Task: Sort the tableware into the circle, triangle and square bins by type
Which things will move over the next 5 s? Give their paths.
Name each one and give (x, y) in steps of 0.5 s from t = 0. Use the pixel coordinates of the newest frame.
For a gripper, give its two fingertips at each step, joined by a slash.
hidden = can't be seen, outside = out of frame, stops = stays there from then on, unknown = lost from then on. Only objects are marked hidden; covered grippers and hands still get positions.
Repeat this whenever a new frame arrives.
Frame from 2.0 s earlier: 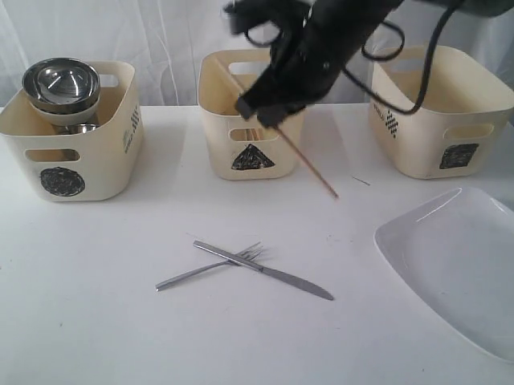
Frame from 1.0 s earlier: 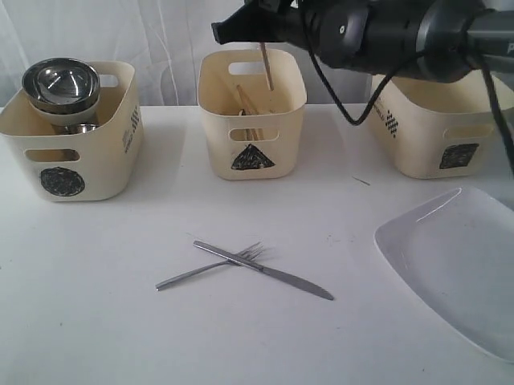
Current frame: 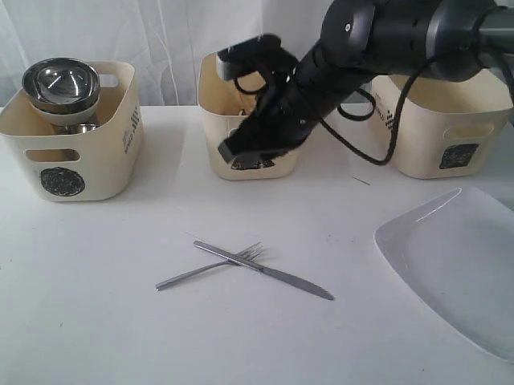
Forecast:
steel table knife: (263, 269) (263, 269) (261, 264) (249, 239) (218, 128) (181, 74) hidden (253, 111) hidden hidden hidden
robot's right gripper: (240, 161)/(254, 154) (220, 296)/(230, 259) (225, 280)/(233, 247) (228, 267)/(230, 258) (186, 135)/(189, 125) (153, 73)/(154, 62) (227, 19)/(236, 16) (239, 41)/(259, 36) (215, 92)/(233, 83) (193, 262)/(187, 230) (203, 296)/(197, 266)

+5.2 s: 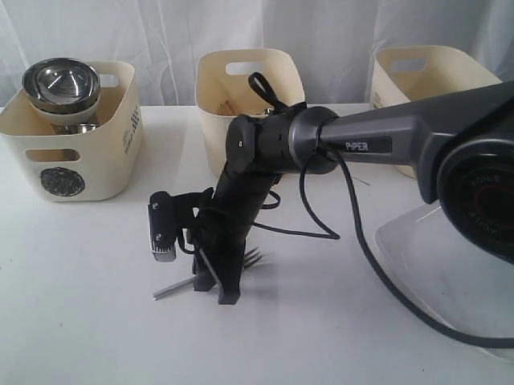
steel fork: (209, 275) (223, 231) (256, 61) (274, 24) (254, 133) stops
white square plate: (484, 270) (484, 270) (484, 270) (484, 270) (484, 270) (484, 270) (484, 270) (483, 270) (461, 264) (443, 263) (441, 263)
robot's right gripper: (202, 290)/(200, 274) (199, 243)/(200, 238) (247, 55)/(250, 53) (272, 18)/(276, 19) (307, 68)/(310, 68) outside outside outside outside outside outside

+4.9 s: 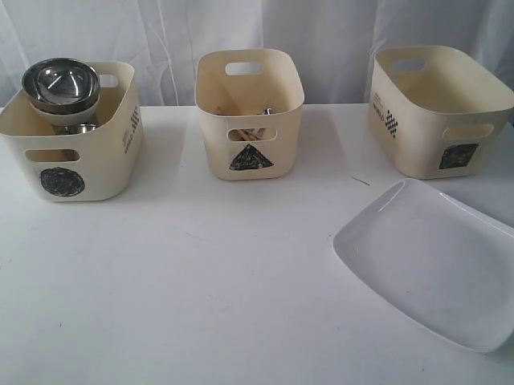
white square plate: (441, 263) (440, 263) (425, 266) (412, 276) (397, 291) (424, 293) (420, 278) (419, 275) (418, 274) (411, 277) (392, 303)
robot's right gripper: outside (499, 253)/outside (488, 263)/(502, 276) (499, 307)/outside (491, 336)/(496, 341) (501, 292)/(509, 297) (484, 260)/(489, 263) (473, 240)/(490, 247) (445, 230)/(461, 235) (446, 234)/(455, 235) (425, 242)/(427, 243)

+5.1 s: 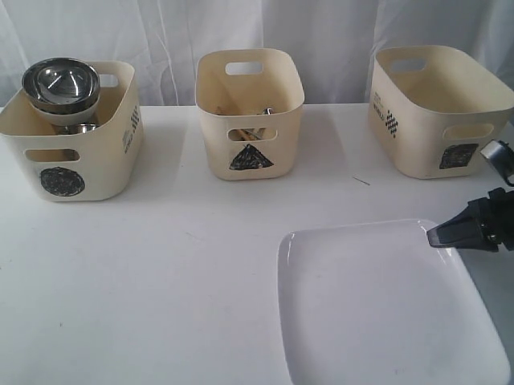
white square plate: (388, 310) (366, 276) (367, 212) (405, 98) (451, 11) (471, 26) (470, 50) (463, 70) (460, 81) stops
robot's right gripper: (427, 240)/(428, 241) (420, 210)/(421, 211) (440, 152)/(441, 154) (499, 20)/(501, 22) outside outside outside outside outside outside outside

